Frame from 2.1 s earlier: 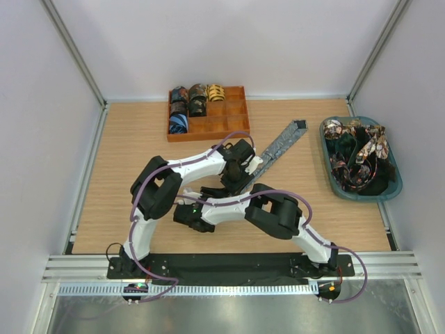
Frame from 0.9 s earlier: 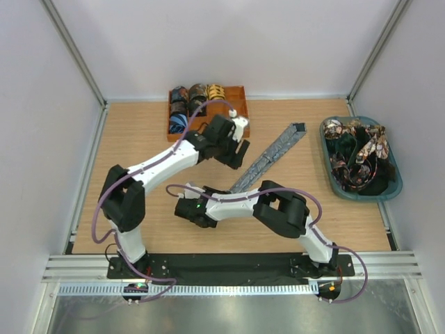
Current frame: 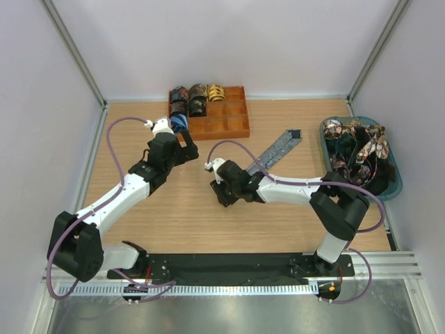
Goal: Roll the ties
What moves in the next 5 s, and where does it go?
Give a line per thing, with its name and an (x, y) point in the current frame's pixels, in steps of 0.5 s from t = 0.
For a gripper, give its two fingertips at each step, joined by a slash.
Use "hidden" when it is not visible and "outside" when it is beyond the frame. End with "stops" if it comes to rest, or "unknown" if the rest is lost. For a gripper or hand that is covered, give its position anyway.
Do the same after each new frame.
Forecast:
robot's left gripper: (174, 153)/(196, 146) (180, 162)/(201, 158) (207, 172)/(227, 182) (216, 184)/(231, 200) (221, 189)/(233, 204) (226, 193)/(232, 201) (227, 194)/(232, 201) (228, 192)/(232, 199) (229, 191)/(234, 197) stops
robot's right gripper: (221, 200)/(225, 196) (221, 198)/(225, 197) (222, 198)/(224, 198) (222, 196)/(225, 197) (222, 196)/(225, 197) (222, 196)/(225, 197) (222, 192)/(228, 194) (232, 180)/(239, 182) (258, 176)/(265, 176) (235, 213)/(243, 206) (209, 215)/(216, 204)

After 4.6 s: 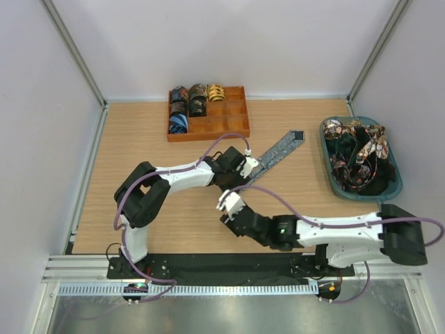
grey-blue patterned tie: (266, 162) (266, 162) (266, 162) (265, 162) (264, 163) (264, 163) (262, 165) (261, 167) (257, 169) (252, 171) (252, 171)
robot's left gripper: (231, 189)/(236, 195) (231, 190)/(236, 196) (231, 190)/(236, 196) (228, 193)/(234, 198) (226, 195)/(231, 200) (226, 194)/(233, 201) (225, 174)/(239, 186) (197, 140)/(221, 149) (161, 151)/(185, 144) (184, 164)/(207, 166) (206, 178)/(224, 192)
robot's right gripper: (228, 220)/(235, 211) (210, 213)/(216, 201) (218, 201)/(222, 190) (223, 198)/(227, 187) (226, 197)/(228, 189) (227, 196)/(228, 191) (227, 198)/(229, 192) (222, 201)/(227, 195) (217, 200)/(222, 195) (216, 196)/(220, 194) (219, 195)/(222, 195)

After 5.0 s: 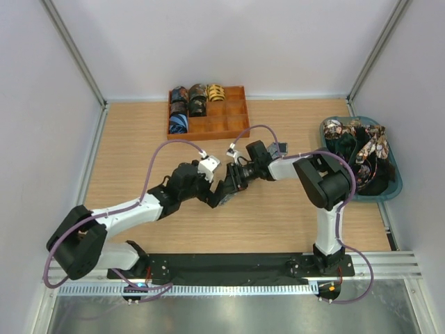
grey-blue patterned tie: (252, 171) (252, 171) (252, 171) (252, 171) (252, 171) (253, 170) (254, 169) (256, 167) stops
robot's left gripper: (208, 180)/(225, 195) (215, 185)/(228, 202) (218, 188)/(229, 204) (222, 189)/(229, 200) (223, 192)/(229, 200) (224, 192)/(228, 199) (227, 190)/(231, 197) (228, 190)/(232, 196) (232, 185)/(237, 191) (232, 186)/(238, 191) (231, 189)/(237, 194)
robot's right gripper: (219, 195)/(222, 195) (219, 195)/(222, 195) (219, 195)/(222, 195) (219, 195)/(222, 195) (219, 194)/(224, 195) (221, 191)/(227, 192) (231, 174)/(238, 177) (254, 162)/(261, 165) (249, 182)/(259, 180) (219, 221)/(226, 209) (212, 209)/(216, 198)

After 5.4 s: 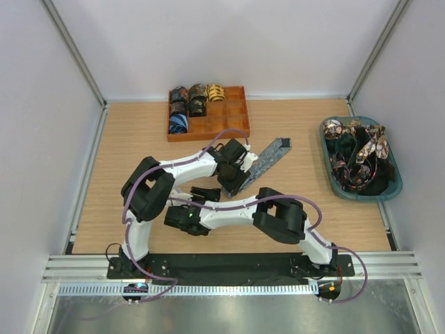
grey-blue patterned tie: (257, 166) (257, 166) (257, 166) (257, 166) (258, 167) (258, 169) (256, 171) (251, 172) (248, 173) stops
robot's left gripper: (231, 190)/(236, 195) (229, 192)/(235, 196) (229, 192)/(234, 197) (230, 192)/(235, 197) (226, 190)/(236, 199) (224, 163)/(241, 175) (190, 150)/(213, 153) (172, 155)/(195, 149) (198, 170)/(218, 179) (214, 179)/(228, 196) (221, 185)/(233, 203)
robot's right gripper: (215, 200)/(219, 189) (220, 197)/(224, 186) (224, 196)/(227, 185) (229, 193)/(230, 187) (230, 194)/(231, 188) (230, 195)/(233, 190) (225, 197)/(231, 191) (219, 194)/(224, 189) (220, 192)/(224, 191) stops

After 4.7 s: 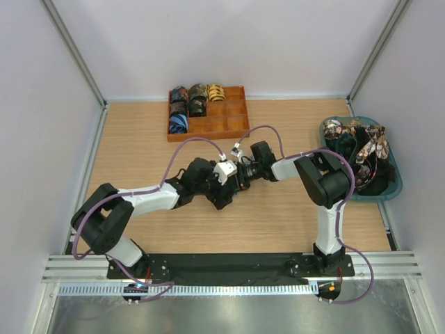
robot's left gripper: (219, 182)/(232, 200) (220, 185)/(233, 202) (222, 188)/(232, 200) (225, 191)/(231, 198) (225, 190)/(231, 198) (224, 189)/(232, 199) (226, 191)/(232, 198) stops
robot's right gripper: (221, 193)/(224, 194) (221, 193)/(224, 194) (222, 193)/(225, 193) (221, 191)/(226, 193) (224, 192)/(227, 193) (224, 193)/(227, 193) (224, 190)/(230, 191) (247, 169)/(252, 172) (253, 185)/(262, 183) (227, 222)/(237, 210) (210, 214)/(217, 200)

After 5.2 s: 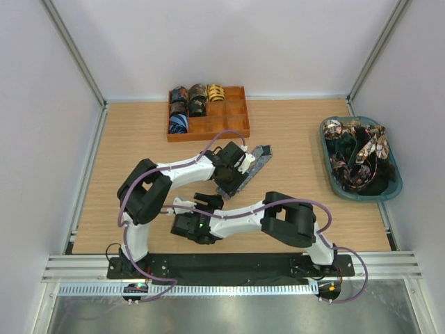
grey-blue patterned tie: (246, 171) (246, 172) (247, 173) (248, 174) (250, 174) (251, 175) (249, 176) (243, 180) (238, 185) stops
robot's left gripper: (228, 189)/(234, 195) (228, 189)/(234, 195) (227, 193)/(233, 199) (226, 194)/(232, 199) (223, 189)/(235, 198) (211, 151)/(233, 163) (179, 153)/(203, 152) (177, 158)/(201, 157) (197, 167)/(218, 176) (216, 176)/(230, 193) (224, 184)/(234, 202)
robot's right gripper: (212, 209)/(219, 195) (218, 200)/(222, 186) (222, 198)/(224, 186) (226, 196)/(227, 187) (227, 195)/(229, 189) (228, 196)/(231, 189) (225, 196)/(231, 190) (223, 192)/(230, 188) (224, 190)/(228, 189) (225, 192)/(228, 193) (226, 192)/(229, 193)

